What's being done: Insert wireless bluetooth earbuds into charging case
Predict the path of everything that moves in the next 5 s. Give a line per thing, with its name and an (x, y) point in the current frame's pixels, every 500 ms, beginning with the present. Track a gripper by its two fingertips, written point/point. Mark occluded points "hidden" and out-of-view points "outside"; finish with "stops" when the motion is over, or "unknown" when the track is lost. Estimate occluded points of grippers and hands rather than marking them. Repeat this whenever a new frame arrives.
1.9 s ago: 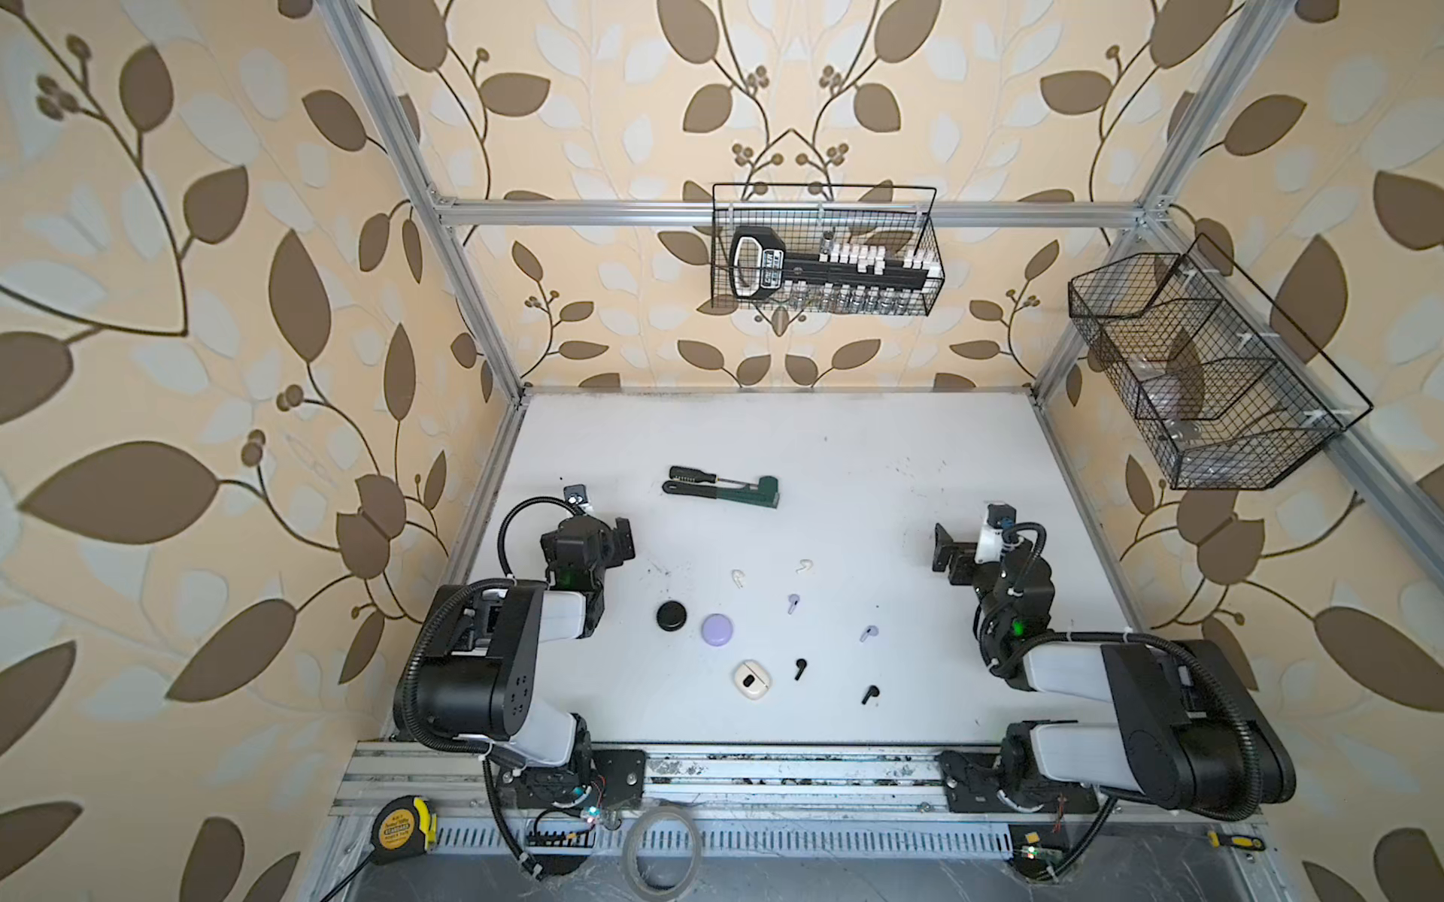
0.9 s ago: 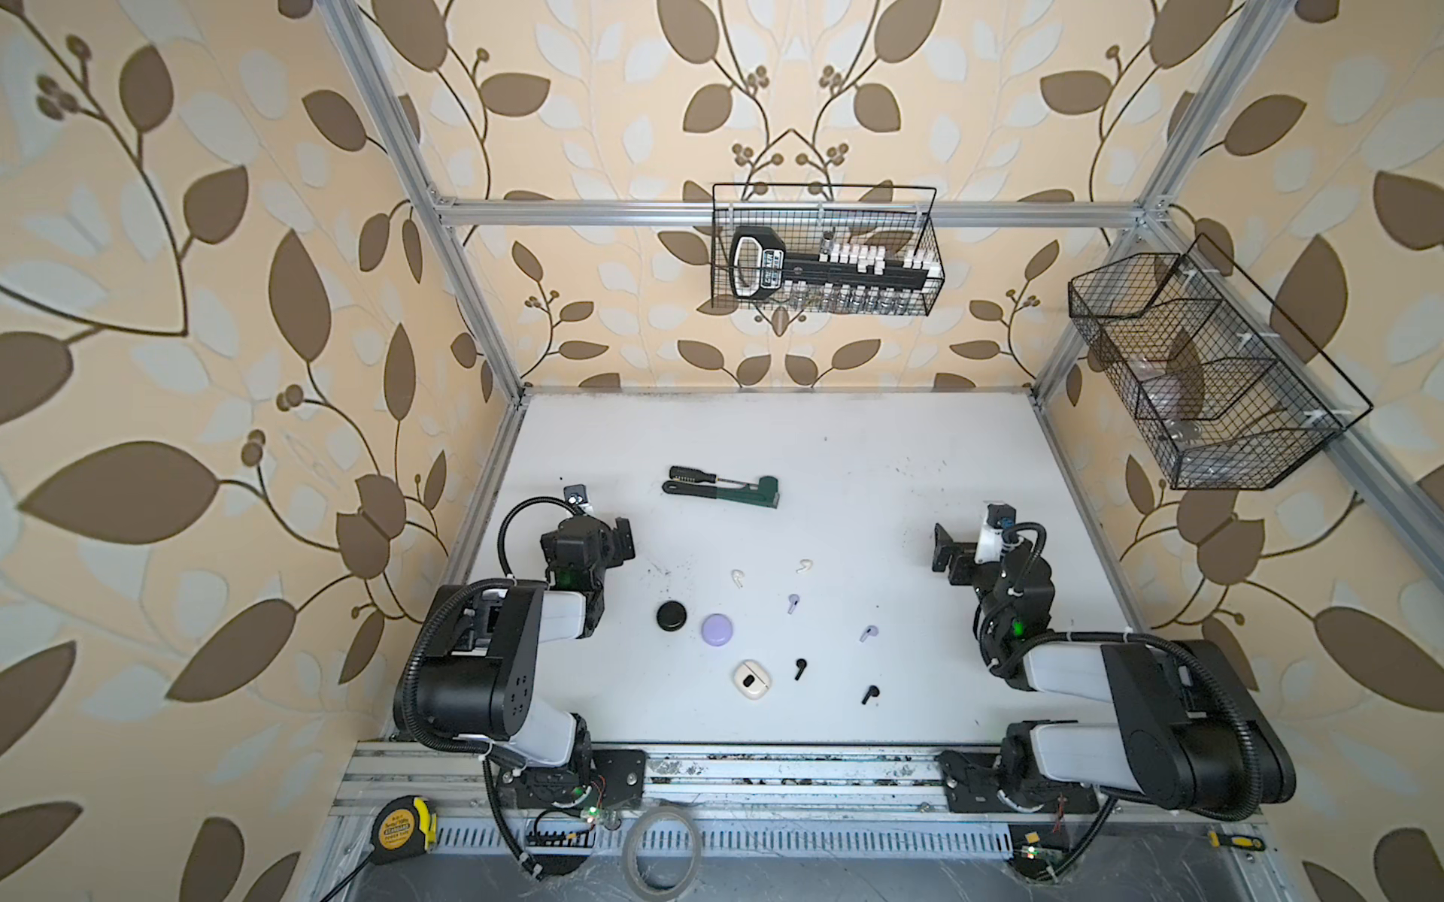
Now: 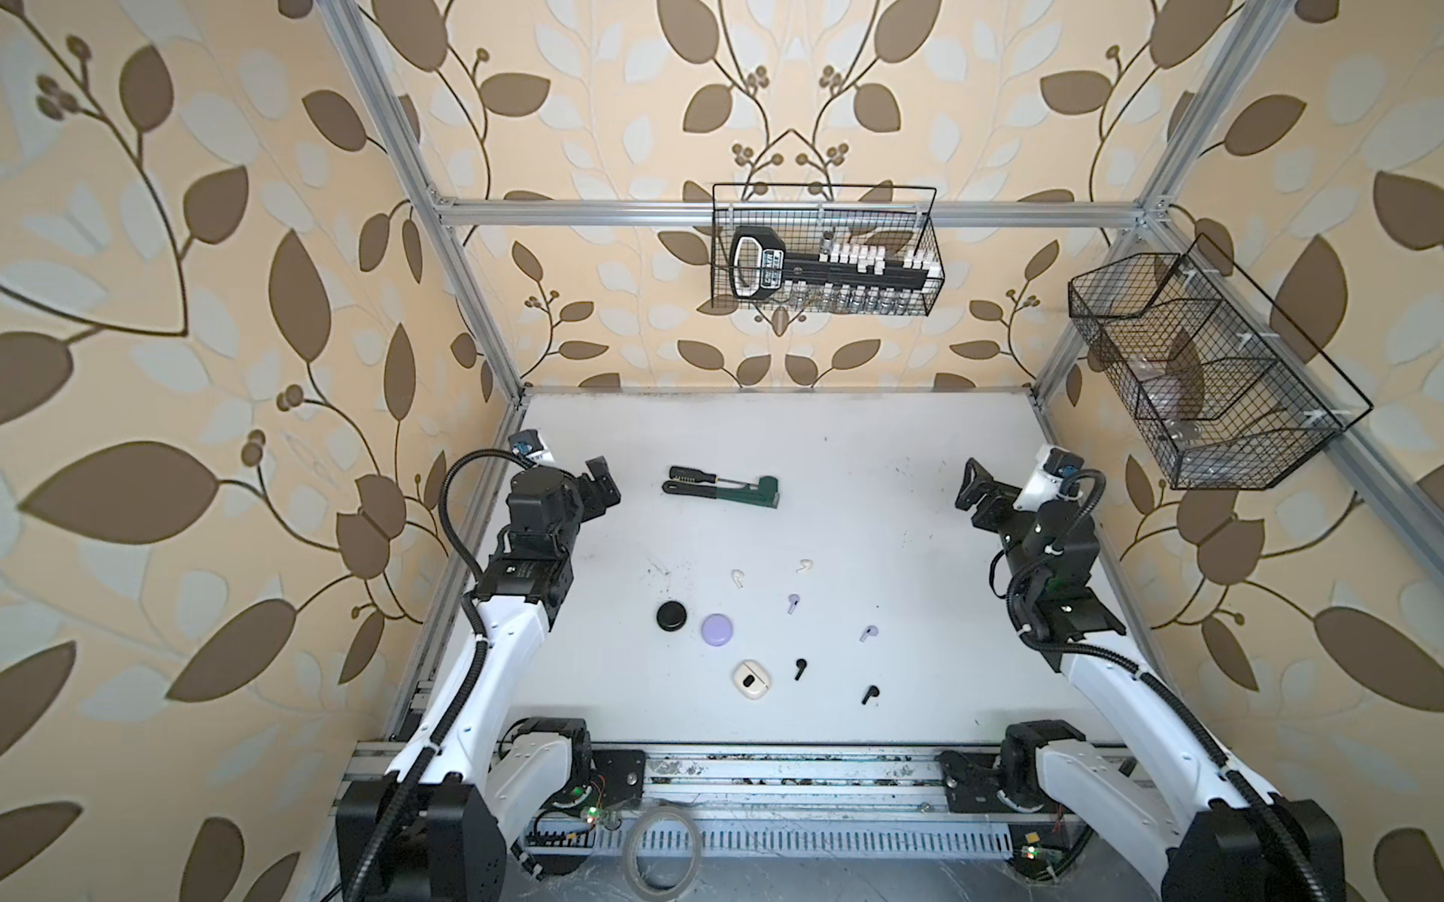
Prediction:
white charging case: (751, 676) (751, 676) (751, 676) (751, 676) (751, 676) (751, 676) (751, 676) (751, 676) (754, 681) (747, 645) (747, 559)
robot's left gripper: (547, 483)/(604, 462) (575, 526)/(624, 503) (571, 535)/(616, 509) (568, 540)/(610, 507) (572, 537)/(613, 503) (580, 530)/(624, 501) (580, 529)/(623, 501) (581, 530)/(625, 502) (580, 529)/(624, 501) (597, 523)/(637, 500) (632, 515)/(666, 503)
robot's right gripper: (970, 463)/(1028, 479) (881, 527)/(927, 516) (792, 616)/(826, 581) (758, 667)/(791, 628) (752, 675)/(789, 635) (731, 685)/(761, 649) (731, 700)/(756, 669) (730, 697)/(750, 672) (735, 701)/(752, 676) (739, 659)/(754, 638) (736, 574)/(750, 550)

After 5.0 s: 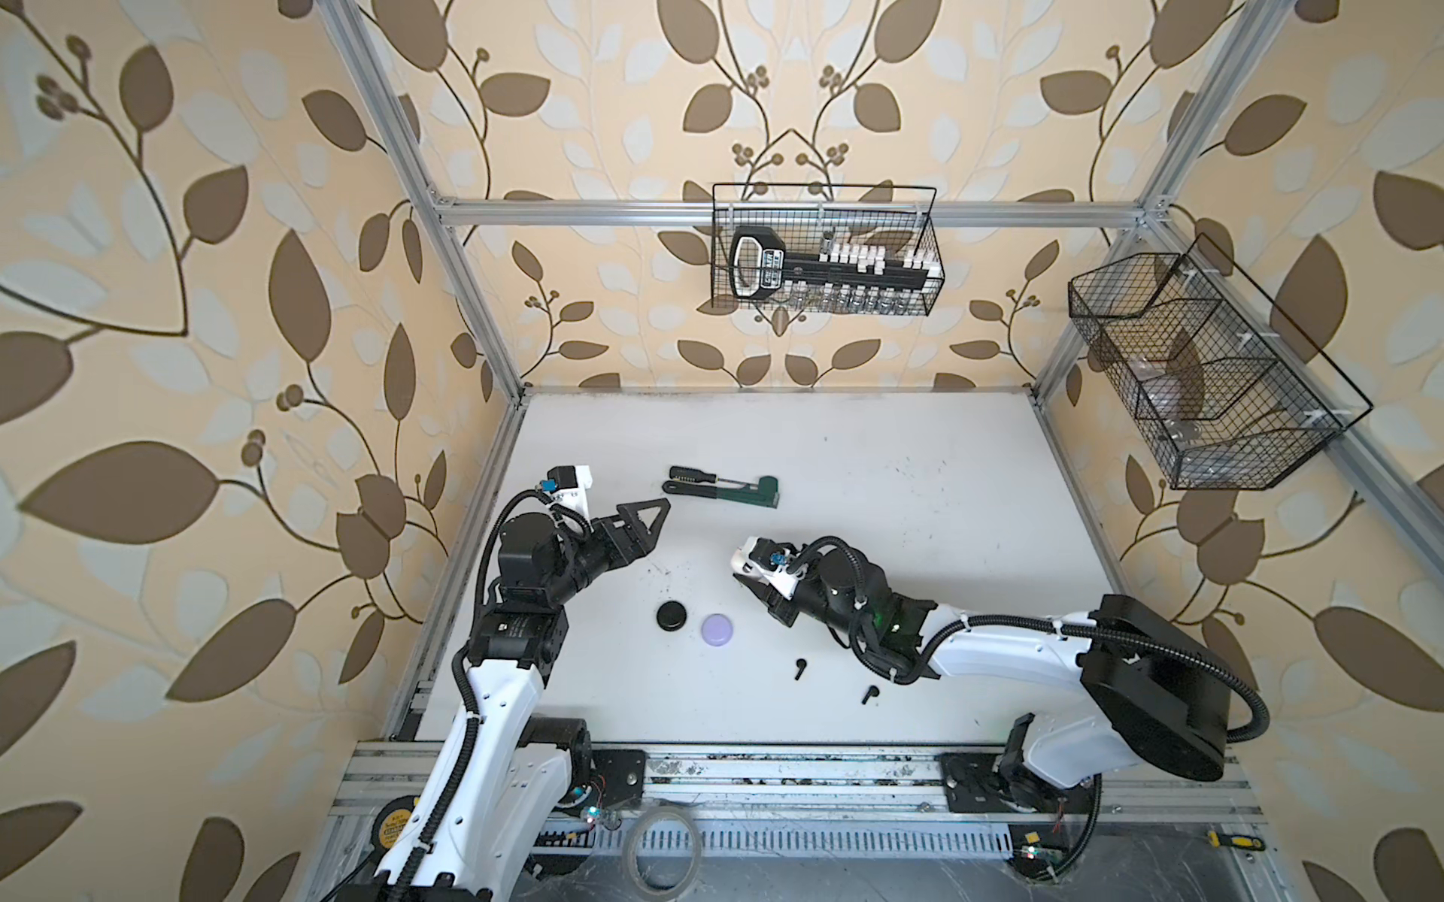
white charging case: (747, 559) (791, 561) (812, 562) (801, 565) (790, 567) (781, 567) (776, 565) (771, 563) (769, 561) (766, 561) (748, 570)
robot's left gripper: (632, 515)/(666, 503) (682, 530)/(710, 528) (714, 542)/(741, 552) (740, 551)/(763, 566) (754, 560)/(775, 578) (759, 566)/(775, 582) (761, 568)/(775, 582) (764, 568)/(776, 581) (767, 567)/(775, 577) (767, 568)/(774, 577) (743, 575)/(751, 585)
robot's right gripper: (736, 574)/(750, 550) (785, 581)/(800, 556) (803, 578)/(819, 553) (789, 599)/(803, 572) (773, 585)/(786, 557) (764, 584)/(777, 557) (763, 583)/(775, 555) (755, 580)/(768, 553) (754, 580)/(766, 552) (759, 591)/(775, 555) (799, 597)/(822, 556)

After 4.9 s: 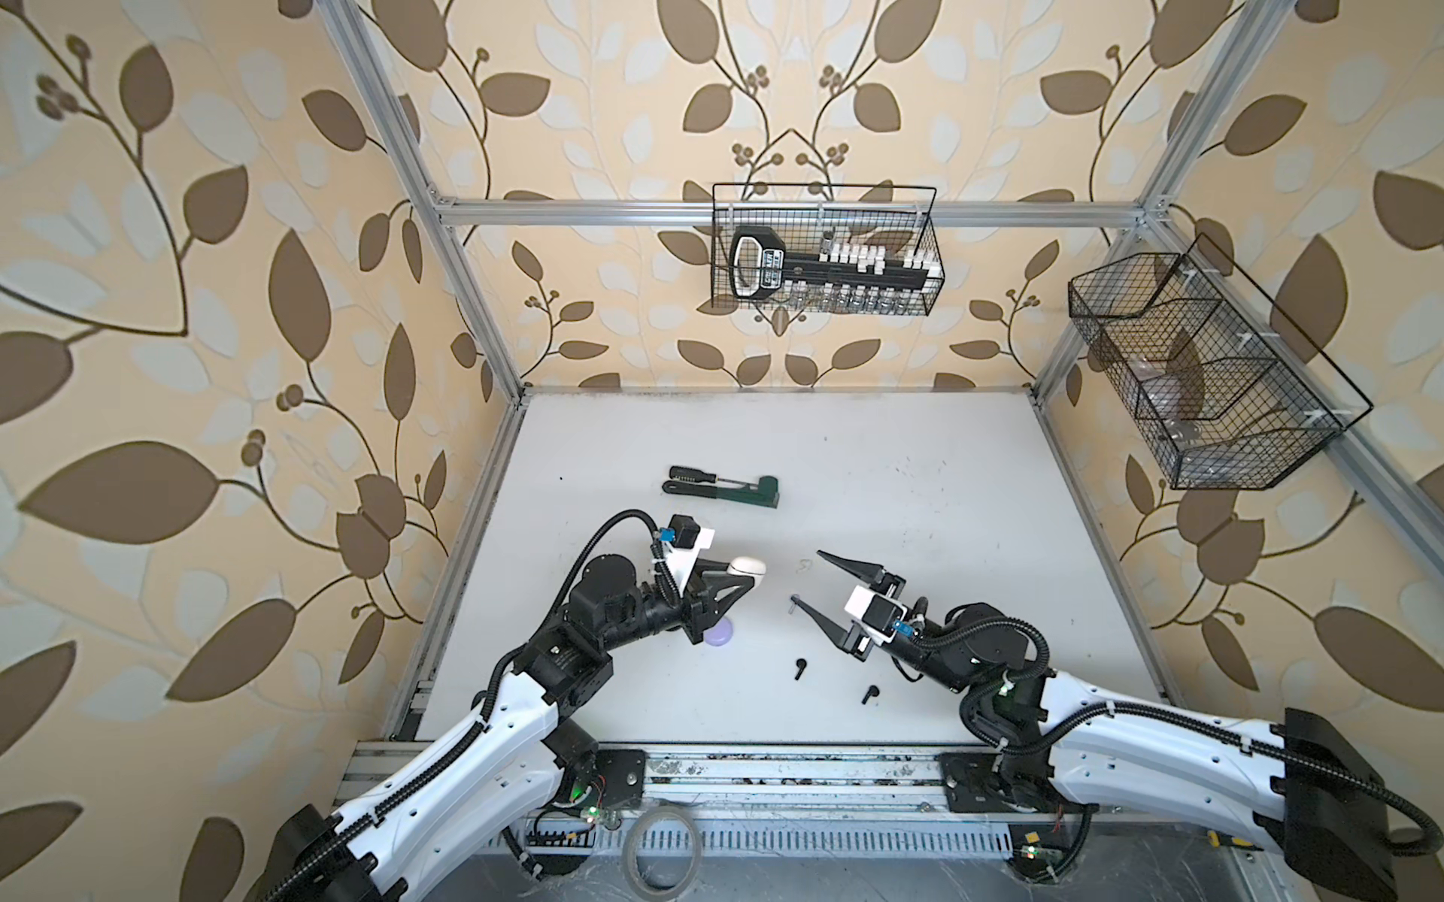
white charging case: (747, 566) (751, 584) (756, 595) stops
robot's left gripper: (744, 570)/(752, 580) (748, 585)/(754, 598) (754, 594)/(759, 609) (754, 596)/(759, 611) (757, 604)/(761, 620) stops
robot's right gripper: (793, 597)/(816, 555) (789, 607)/(805, 571) (767, 608)/(779, 575) (765, 604)/(776, 576) (775, 578)/(788, 554) (782, 574)/(797, 549) (767, 598)/(779, 571) (762, 589)/(775, 562) (803, 554)/(833, 526) (853, 567)/(878, 568) (861, 627)/(885, 625)

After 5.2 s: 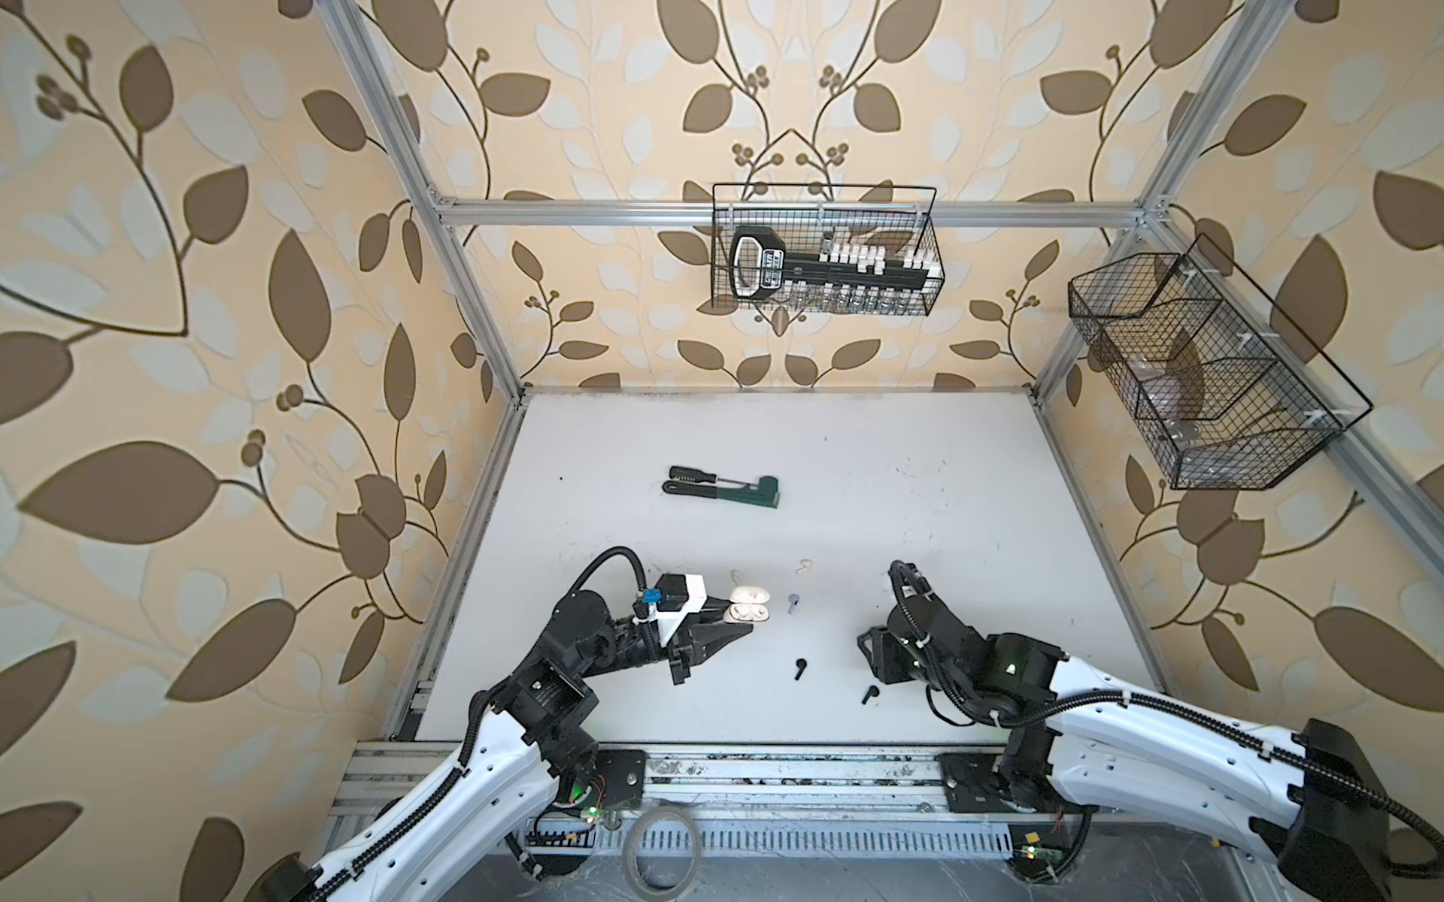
white charging case: (749, 604) (737, 589) (707, 563) (698, 562) (689, 560) (681, 560) (680, 562) (679, 565) (679, 566) (682, 564) (698, 555)
robot's left gripper: (747, 608)/(751, 625) (739, 592)/(746, 608) (700, 566)/(711, 578) (686, 560)/(697, 570) (684, 559)/(696, 568) (681, 567)/(693, 575) (674, 571)/(686, 579) (680, 573)/(692, 581) (679, 573)/(690, 581) (680, 572)/(692, 581) (698, 563)/(710, 570)
robot's right gripper: (860, 641)/(886, 638) (815, 587)/(840, 584) (740, 556)/(761, 550) (730, 562)/(752, 552) (718, 566)/(743, 553) (712, 572)/(738, 558) (721, 580)/(741, 568) (731, 576)/(744, 569) (736, 575)/(746, 570) (741, 580)/(749, 578) (756, 577)/(762, 577)

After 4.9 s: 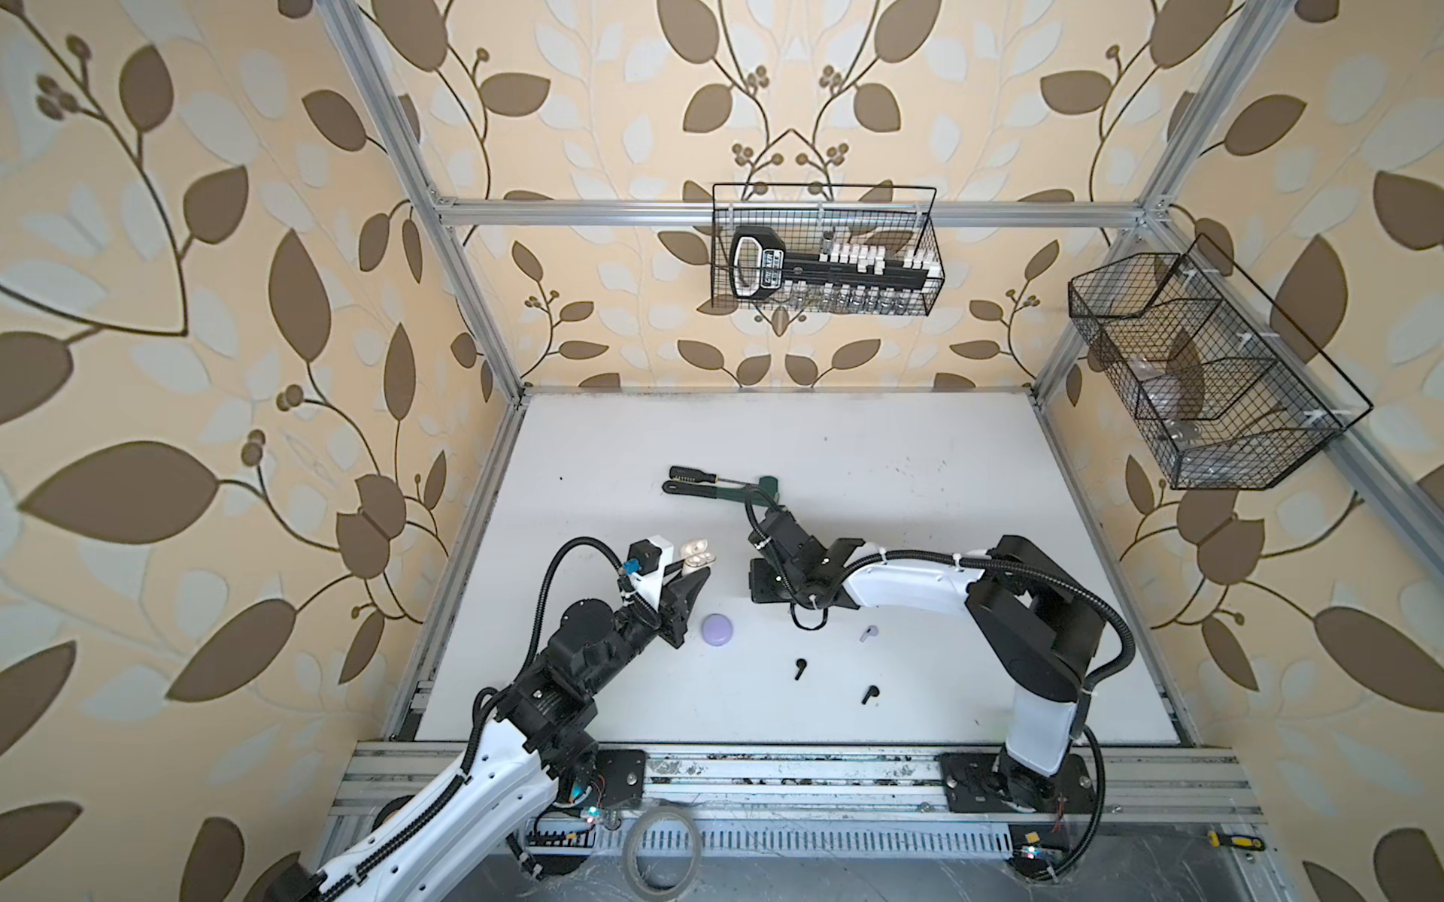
white charging case: (695, 555) (708, 556) (721, 556) (731, 557) (737, 558) stops
white earbud: hidden hidden hidden (778, 554) (764, 551) (751, 548) (748, 546) (743, 548) (740, 548) stops
robot's left gripper: (695, 562)/(707, 570) (707, 557)/(718, 564) (717, 559)/(728, 567) (735, 563)/(745, 572) stops
robot's right gripper: (755, 581)/(761, 581) (772, 568)/(777, 569) (784, 559)/(789, 561) (779, 551)/(784, 553) (767, 545)/(772, 548) (755, 545)/(759, 547) (749, 546)/(753, 548) (744, 546)/(747, 548) (741, 547)/(744, 549) (738, 552)/(742, 554) (740, 559)/(744, 560)

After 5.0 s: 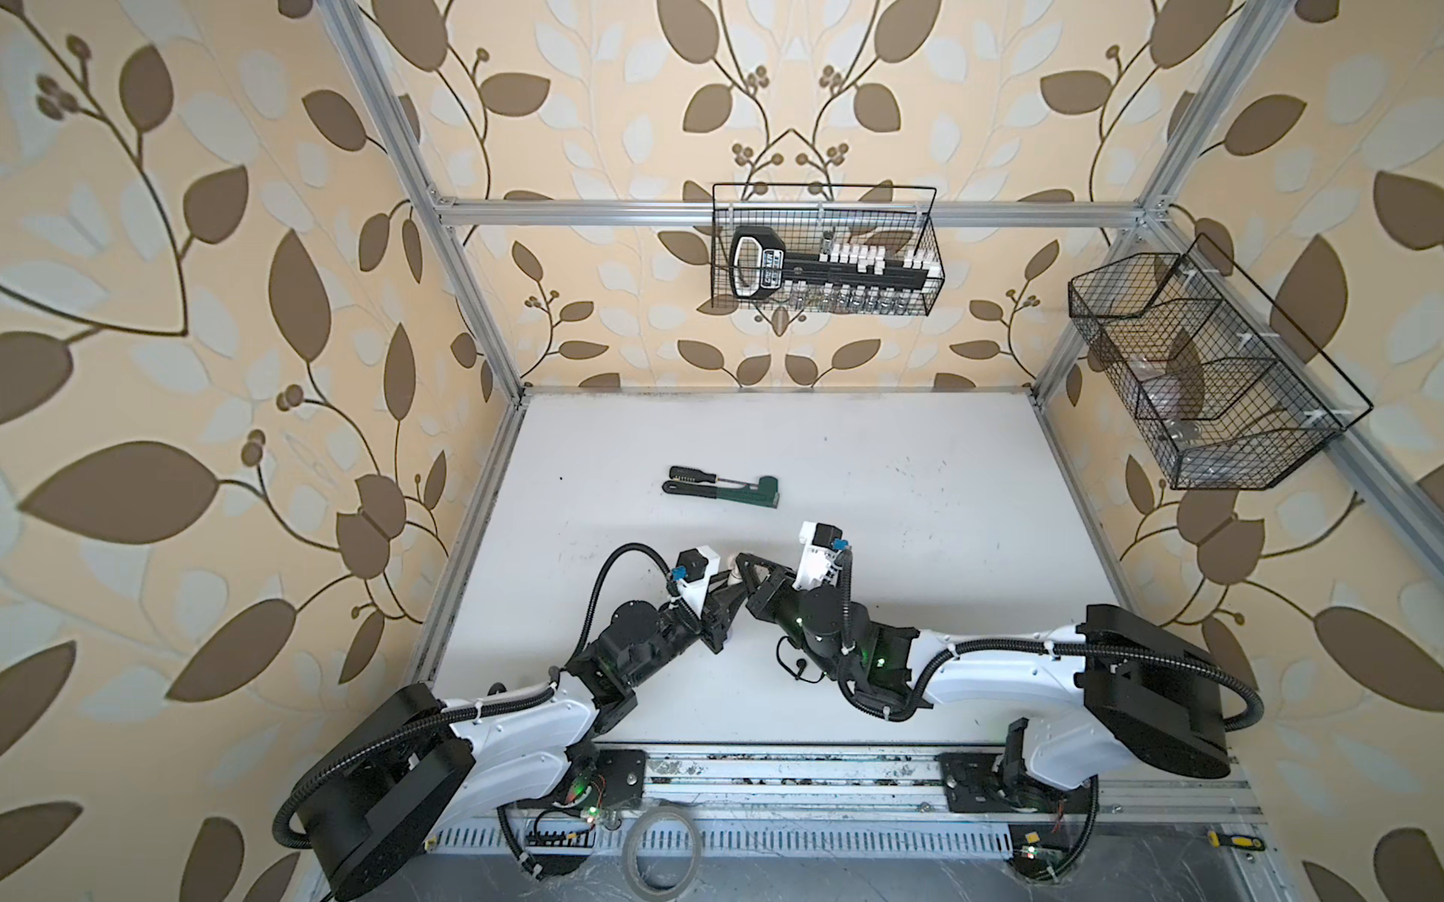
white charging case: (738, 568) (738, 568) (738, 566) (741, 566) (749, 568) (764, 575) (769, 584) (769, 591) (767, 591) (763, 587) (737, 567)
white earbud: (740, 559) (740, 563) (738, 568) hidden (752, 575) (766, 582) (772, 591) (769, 598) (769, 597) (767, 594) (742, 574)
robot's left gripper: (740, 571)/(750, 580) (739, 570)/(749, 579) (738, 572)/(748, 581) (740, 566)/(750, 576) (753, 572)/(762, 585) (763, 581)/(770, 596) (766, 589)/(773, 605) (767, 595)/(773, 611) (763, 595)/(769, 612) (760, 591)/(766, 607) (735, 573)/(744, 586)
robot's right gripper: (740, 559)/(744, 560) (739, 561)/(744, 563) (732, 566)/(745, 569) (739, 573)/(760, 575) (807, 567)/(825, 564) (800, 597)/(814, 589) (772, 611)/(781, 604) (772, 606)/(779, 600) (780, 606)/(804, 590) (816, 586)/(868, 570) (824, 576)/(879, 571)

